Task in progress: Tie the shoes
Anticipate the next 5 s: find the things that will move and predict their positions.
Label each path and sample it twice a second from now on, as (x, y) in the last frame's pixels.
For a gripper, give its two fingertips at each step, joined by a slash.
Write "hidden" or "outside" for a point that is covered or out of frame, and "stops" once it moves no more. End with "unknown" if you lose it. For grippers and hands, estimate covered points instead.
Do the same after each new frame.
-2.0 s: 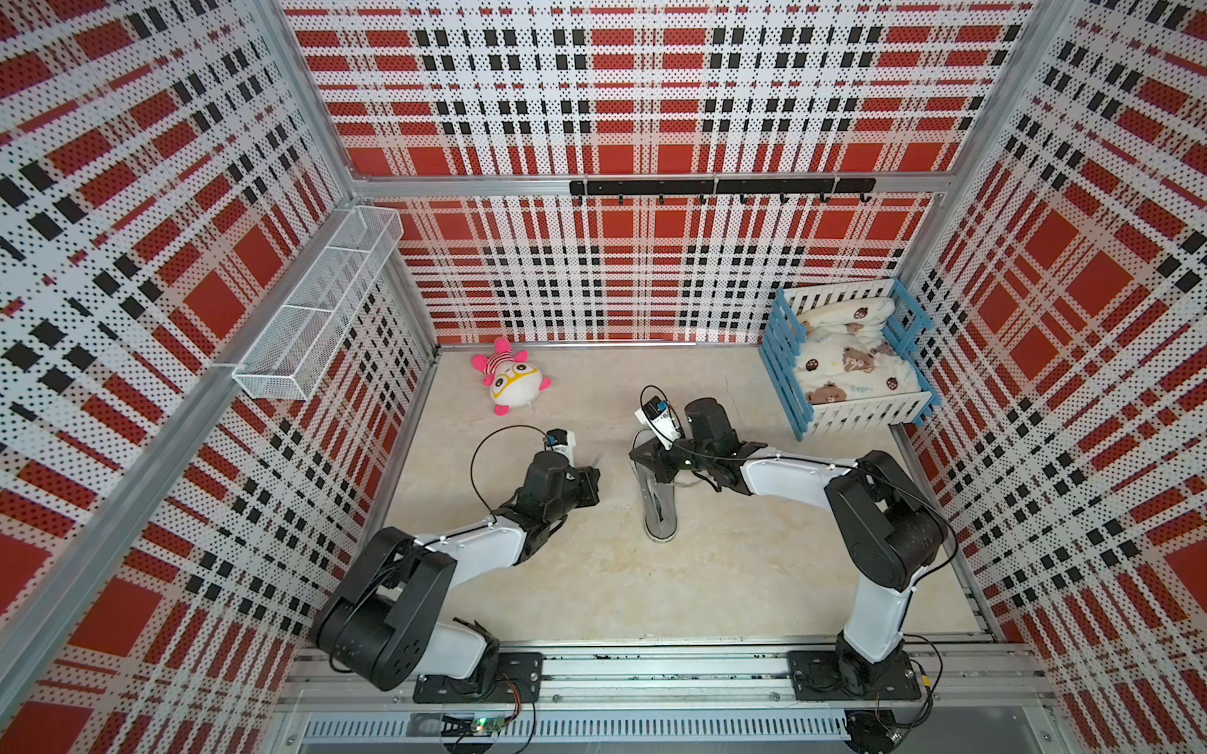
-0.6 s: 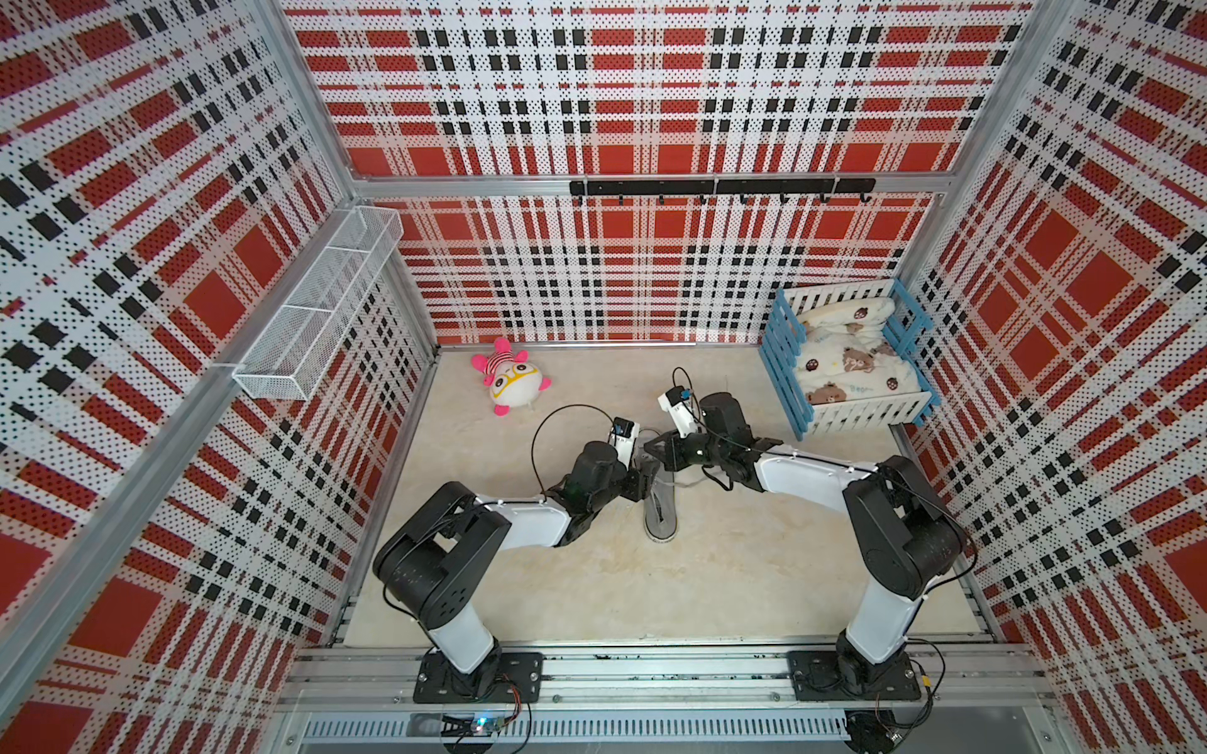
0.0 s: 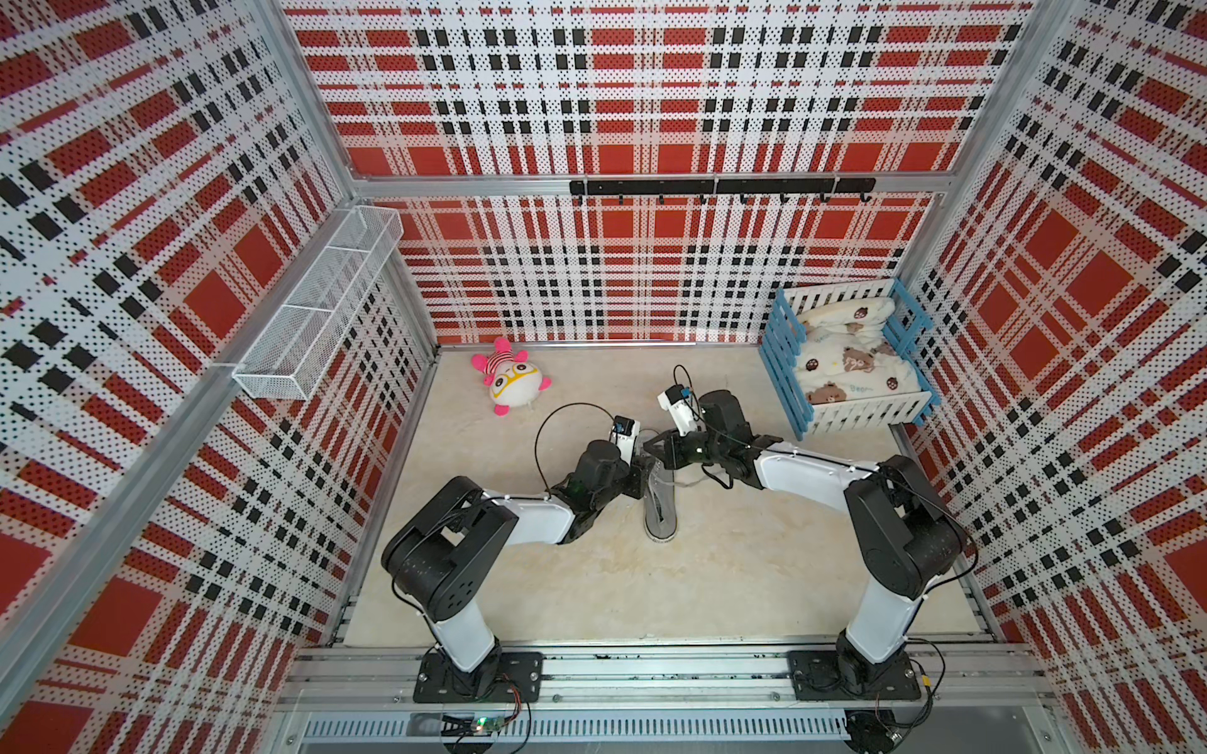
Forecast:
robot's right gripper: (645, 446)/(647, 446) (646, 447)/(647, 446) (653, 451)/(660, 449) (696, 460)/(719, 461) (711, 467)/(735, 470) (714, 467)/(721, 467) (701, 431)/(703, 431) (645, 402)/(646, 402) (626, 432)/(626, 432) (625, 441)/(630, 440) (630, 441)/(642, 438)

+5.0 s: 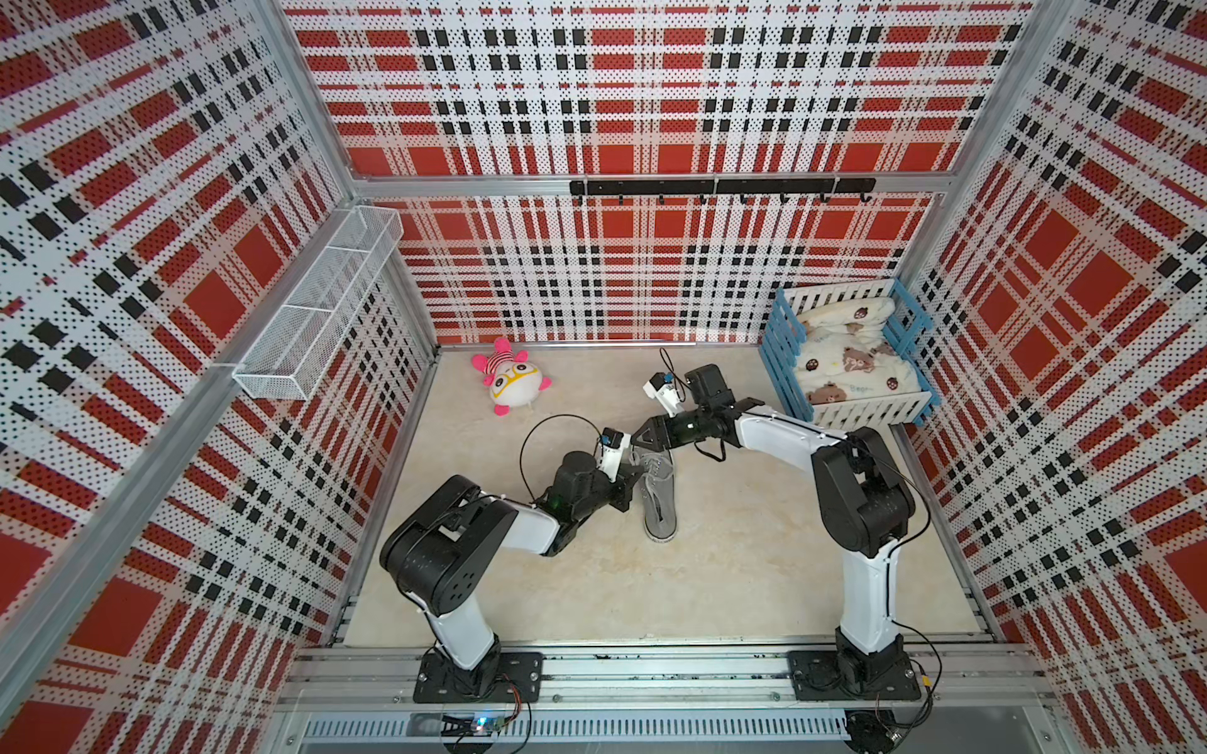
robot's left gripper: (641, 469)/(642, 470) (647, 470)/(648, 471) (650, 469)/(651, 470) (650, 469)/(651, 470) (646, 467)/(651, 470) (605, 460)/(621, 464) (609, 457)/(628, 462) (614, 459)/(633, 467) (624, 462)/(634, 467) stops

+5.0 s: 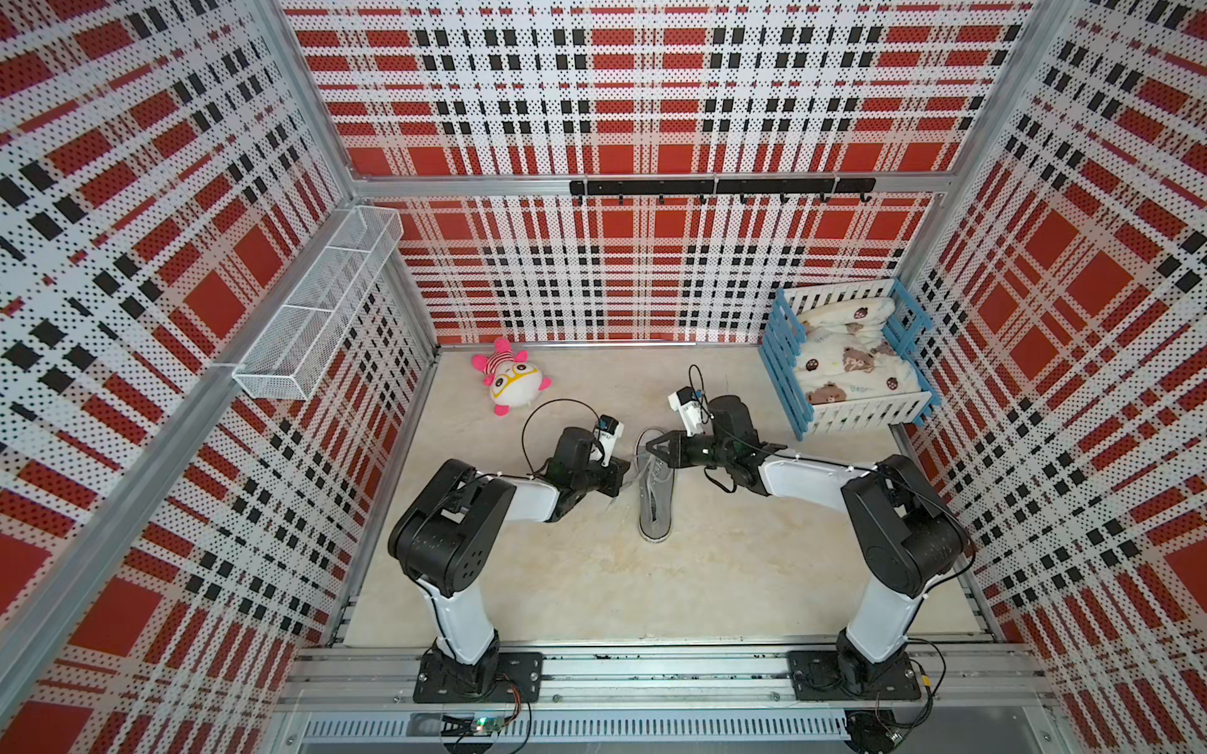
robot's left gripper: (628, 466)/(629, 466) (631, 467)/(632, 467) (647, 479)/(648, 479) (660, 479)/(667, 479) (640, 469)/(653, 470) (637, 471)/(646, 473) (670, 480)/(676, 482) (621, 469)/(635, 472) (613, 481)/(634, 484) (633, 485)/(637, 487) (655, 481)/(659, 481)

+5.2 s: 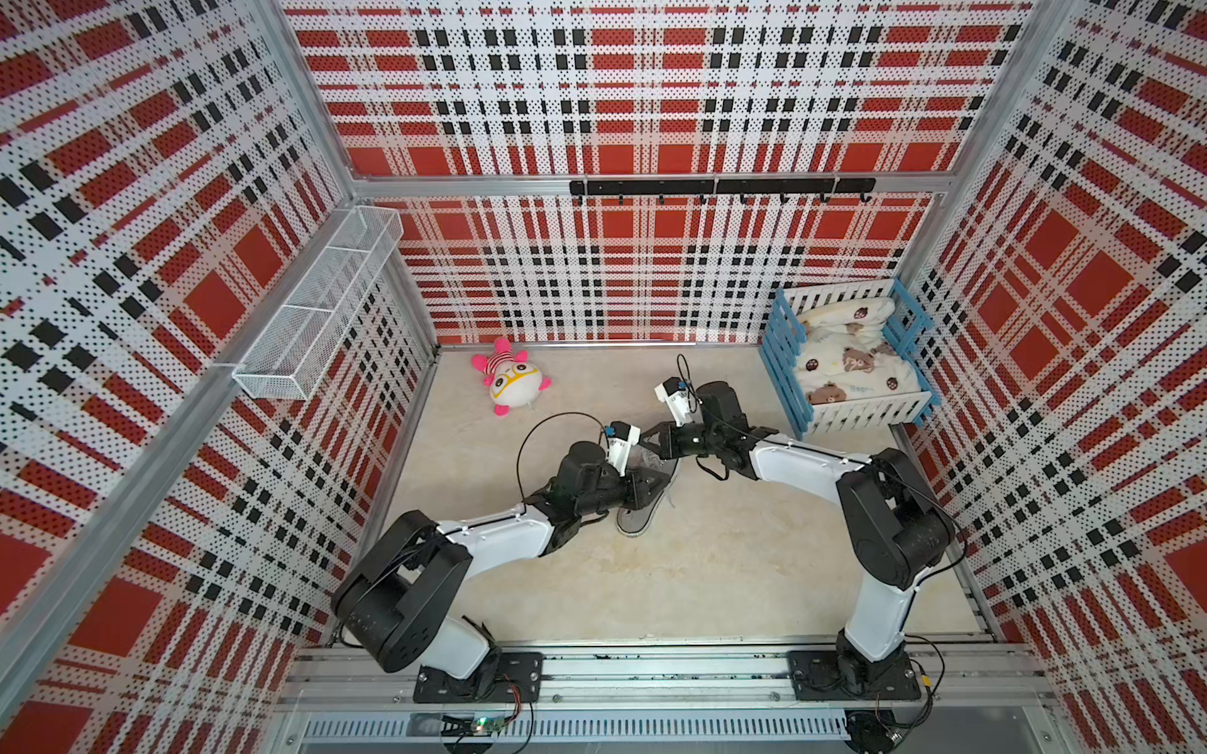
robot's left gripper: (662, 478)/(669, 479) (646, 486)/(661, 488) (633, 494)/(654, 499) (609, 471)/(632, 475) (621, 471)/(643, 474) (639, 468)/(657, 474) (643, 467)/(651, 469) (639, 470)/(647, 473) (632, 474)/(635, 475) (630, 474)/(638, 476) (636, 463)/(651, 467)

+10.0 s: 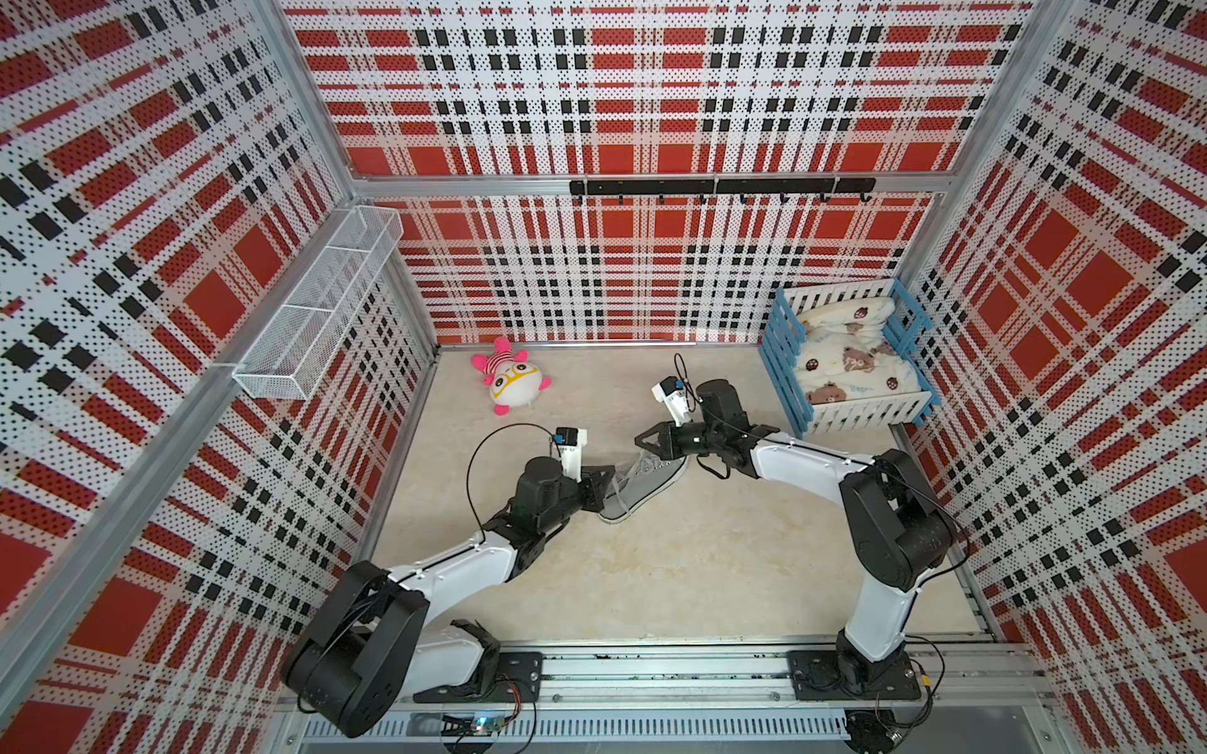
robot's left gripper: (612, 470)/(613, 470) (628, 479)/(629, 479) (625, 477)/(639, 478) (594, 456)/(610, 456) (594, 450)/(608, 448) (612, 475)/(625, 474) (608, 472)/(621, 471) (607, 454)/(624, 459) (615, 457)/(626, 463) stops

